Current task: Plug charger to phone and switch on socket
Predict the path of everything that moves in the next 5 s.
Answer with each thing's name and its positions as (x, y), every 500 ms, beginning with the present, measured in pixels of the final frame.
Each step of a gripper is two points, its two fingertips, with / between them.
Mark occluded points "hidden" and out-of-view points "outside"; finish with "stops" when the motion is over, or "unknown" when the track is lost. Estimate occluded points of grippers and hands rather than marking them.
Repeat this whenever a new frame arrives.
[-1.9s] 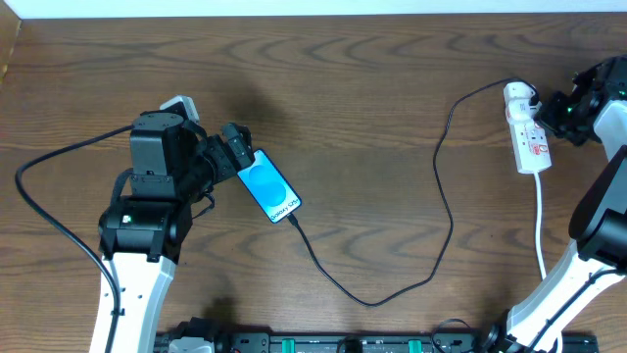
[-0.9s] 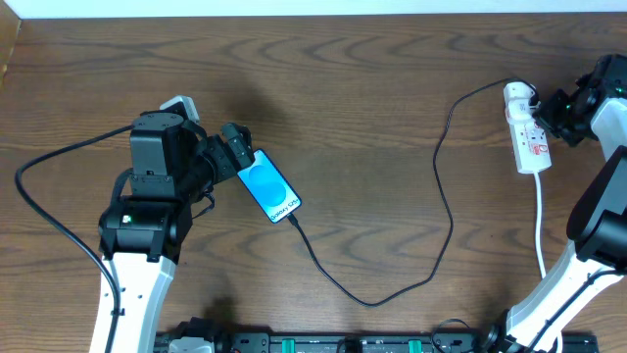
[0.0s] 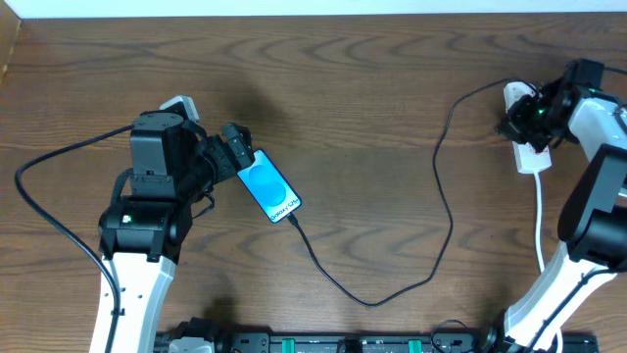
left gripper: (231, 126)/(249, 143) (231, 126)/(249, 143) (231, 126)/(249, 143) (231, 126)/(249, 143) (231, 126)/(249, 143) (231, 126)/(249, 143) (231, 126)/(249, 143) (231, 126)/(249, 143) (231, 126)/(249, 143) (224, 128)/(243, 144) (204, 147)/(237, 158)
right gripper: (497, 130)/(497, 127) (560, 125)/(561, 107) (517, 154)/(512, 132) (483, 169)/(476, 150) (487, 163)/(490, 146) (474, 177)/(533, 166) (451, 203)/(513, 185) stops

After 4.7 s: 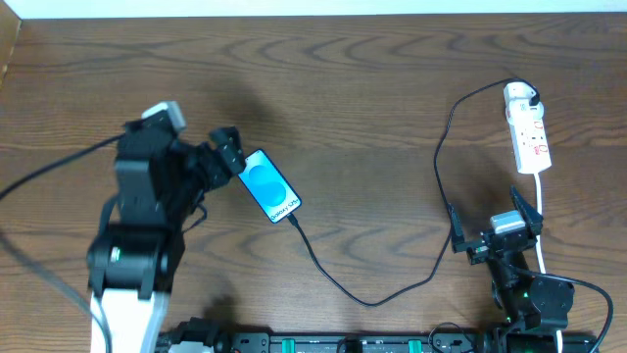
left gripper: (219, 130)/(239, 145) (194, 159)/(236, 166) (174, 183)/(233, 184) (180, 192)/(237, 193) stops

